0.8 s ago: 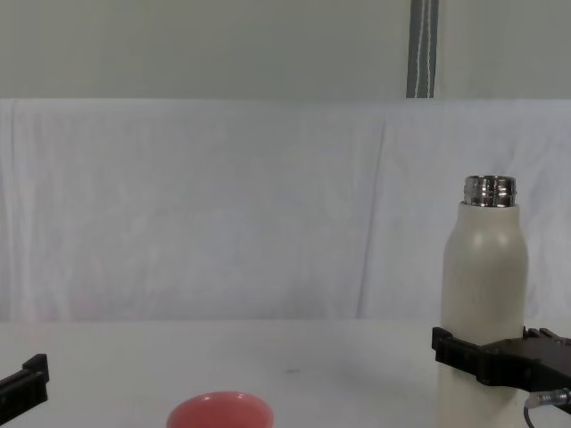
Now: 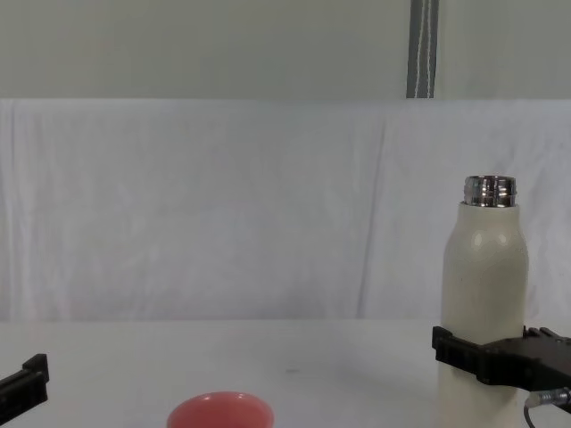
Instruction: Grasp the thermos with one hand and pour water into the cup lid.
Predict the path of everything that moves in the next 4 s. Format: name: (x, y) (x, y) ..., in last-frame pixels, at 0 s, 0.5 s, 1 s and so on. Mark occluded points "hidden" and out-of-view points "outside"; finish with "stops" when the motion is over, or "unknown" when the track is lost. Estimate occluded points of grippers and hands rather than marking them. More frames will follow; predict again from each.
cream thermos bottle: (483, 316) (479, 316) (475, 317) (471, 318) stops
robot's right gripper: (480, 337) (477, 335) (471, 341) (470, 342) (476, 348) (486, 358) (506, 363) (518, 331) (502, 343)

